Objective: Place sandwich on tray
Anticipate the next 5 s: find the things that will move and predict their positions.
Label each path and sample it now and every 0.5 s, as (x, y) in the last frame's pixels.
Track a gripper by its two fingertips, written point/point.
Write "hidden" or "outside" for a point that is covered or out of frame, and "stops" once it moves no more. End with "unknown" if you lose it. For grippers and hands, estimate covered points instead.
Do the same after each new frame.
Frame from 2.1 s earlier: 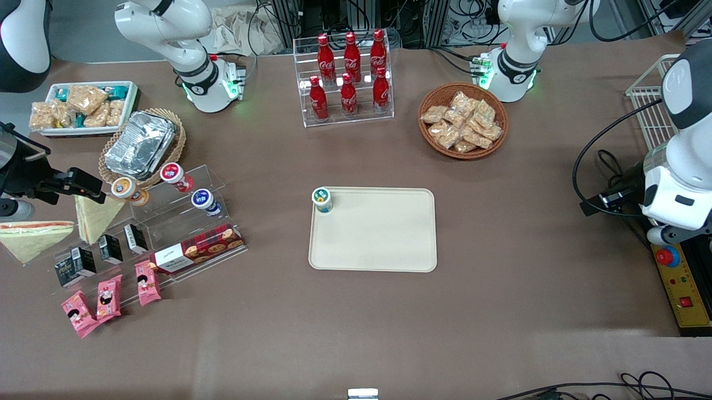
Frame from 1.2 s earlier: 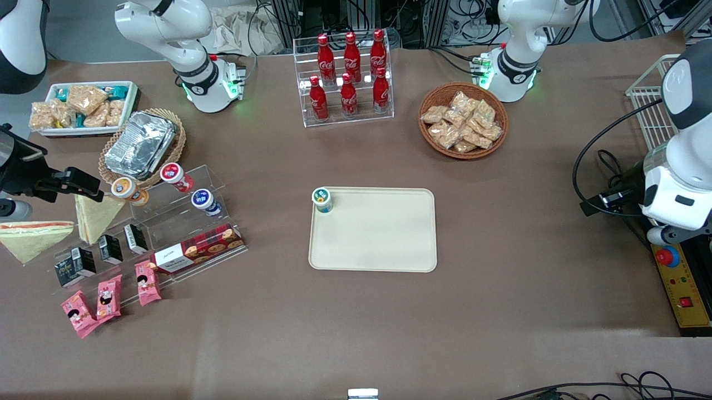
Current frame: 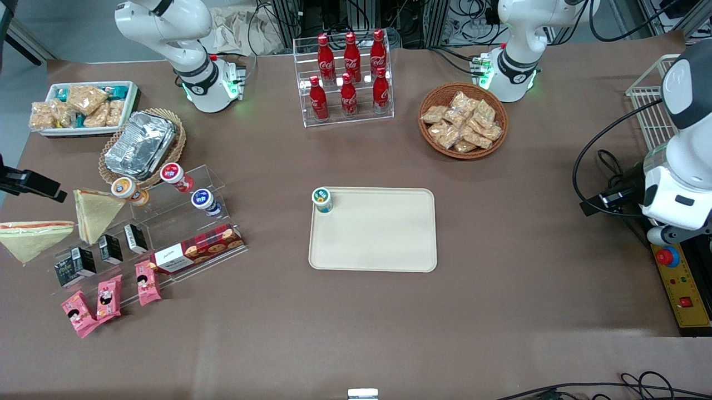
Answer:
left gripper: (65, 200)/(60, 186) (29, 207)/(34, 200) outside outside (8, 239)/(2, 206) (12, 242)/(7, 208) (20, 247)/(14, 213) (19, 247)/(12, 214) (25, 252)/(19, 220) (28, 247)/(13, 227) (24, 246)/(10, 230)

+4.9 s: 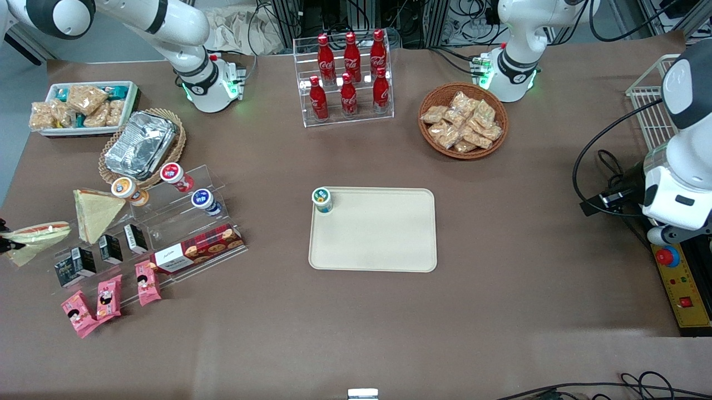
wrapped triangular sandwich: (29, 240) (10, 239) (29, 245) (66, 246) (122, 242) (222, 238) (312, 236) (336, 241) (349, 246) stops
left gripper: (24, 246)/(10, 230) outside (23, 249)/(16, 241) (62, 249)/(56, 240) (122, 242)/(116, 227) (219, 227)/(221, 212) (304, 230)/(313, 220) (331, 239)/(340, 230) (348, 248)/(355, 239) stops

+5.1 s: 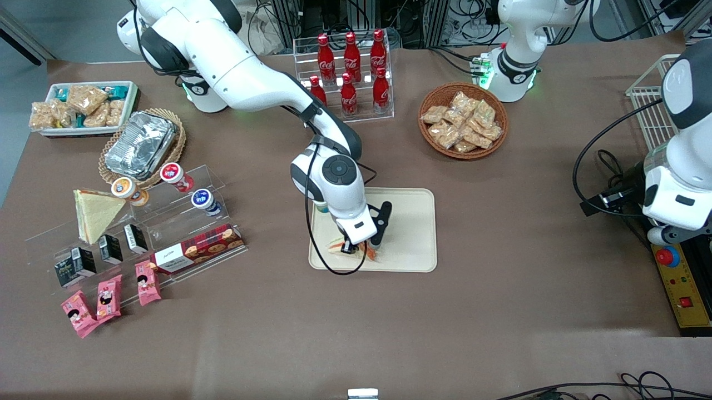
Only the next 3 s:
left gripper: (352, 253)/(358, 239) (343, 246)/(353, 230) (335, 239)/(348, 222) (283, 234)/(288, 219) (218, 234)/(217, 218) (143, 220)/(138, 203) (88, 206)/(83, 189)

